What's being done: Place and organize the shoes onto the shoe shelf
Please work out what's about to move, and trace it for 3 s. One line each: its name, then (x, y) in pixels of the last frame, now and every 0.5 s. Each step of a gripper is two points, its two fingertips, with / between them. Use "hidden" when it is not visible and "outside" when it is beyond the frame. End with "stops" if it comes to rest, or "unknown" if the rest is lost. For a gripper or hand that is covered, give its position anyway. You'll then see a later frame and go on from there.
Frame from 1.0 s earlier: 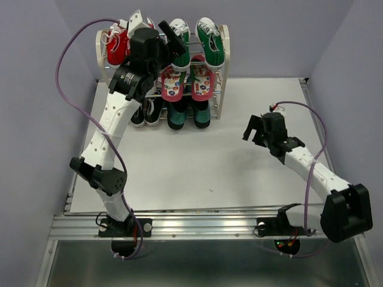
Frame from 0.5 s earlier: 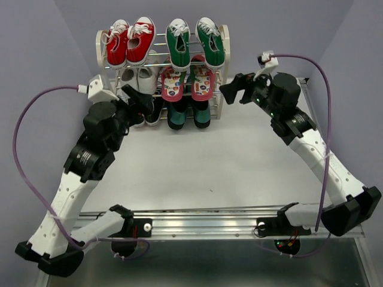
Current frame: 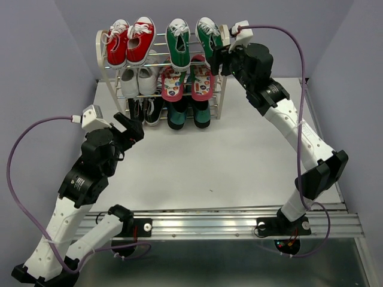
robot's left gripper: (122, 132)/(141, 122) (122, 133)/(141, 122) (121, 133)/(141, 122) (121, 134)/(140, 123) (126, 142)/(143, 130) (129, 158)/(144, 145) unknown
robot's right gripper: (207, 58)/(224, 52) (211, 50)/(213, 49) (207, 46)/(208, 46) (195, 54)/(216, 48) (249, 94)/(272, 97) (254, 145)/(274, 152) unknown

